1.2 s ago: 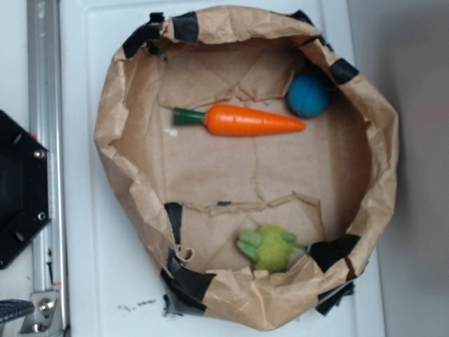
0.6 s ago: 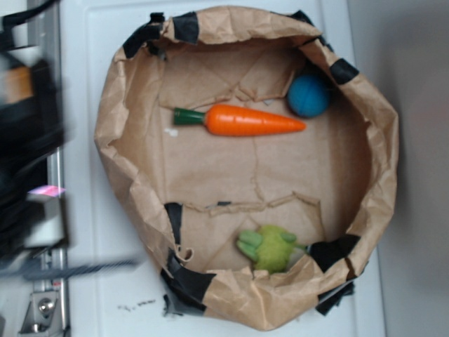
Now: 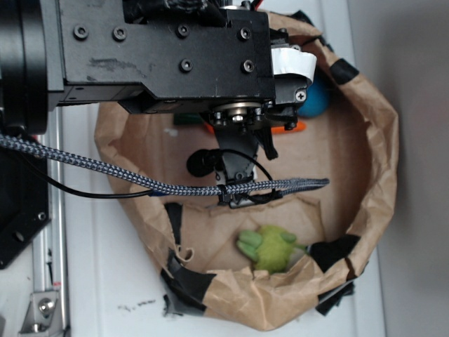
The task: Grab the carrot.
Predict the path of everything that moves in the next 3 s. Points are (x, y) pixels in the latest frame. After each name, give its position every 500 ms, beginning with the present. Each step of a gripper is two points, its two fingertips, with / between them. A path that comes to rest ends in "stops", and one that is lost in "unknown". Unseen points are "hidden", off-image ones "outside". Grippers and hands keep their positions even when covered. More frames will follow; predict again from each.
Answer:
black robot gripper: (272, 157)/(262, 49) (274, 157)/(266, 55) (281, 149)/(281, 79) (272, 141)/(275, 95) (264, 133)/(269, 111) (250, 136)/(255, 110) (236, 138)/(240, 110)

